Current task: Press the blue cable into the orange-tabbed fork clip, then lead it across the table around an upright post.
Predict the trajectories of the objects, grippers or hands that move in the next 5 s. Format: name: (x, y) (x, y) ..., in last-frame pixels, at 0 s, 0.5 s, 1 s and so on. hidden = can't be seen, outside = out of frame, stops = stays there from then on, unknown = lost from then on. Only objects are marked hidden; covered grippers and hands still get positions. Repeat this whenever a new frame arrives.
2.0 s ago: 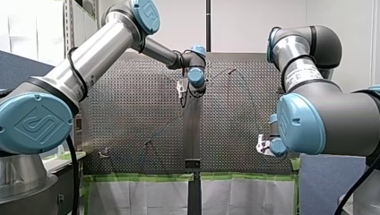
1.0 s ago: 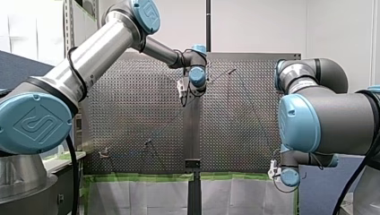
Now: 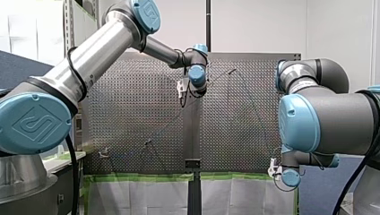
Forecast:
robot's left gripper: (202, 90) (202, 93) (205, 95) (206, 89) (209, 69) (216, 54) (231, 55) (228, 63) (226, 70) stops

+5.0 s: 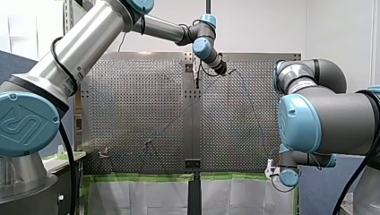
robot's left gripper: (224, 70) (224, 70) (221, 70) (221, 70) (215, 64) (214, 51) (207, 38) (200, 27) (198, 37) (192, 52) (188, 73)

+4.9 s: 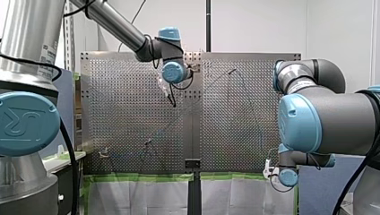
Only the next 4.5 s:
robot's left gripper: (188, 71) (186, 80) (182, 89) (177, 105) (164, 121) (156, 134) stops

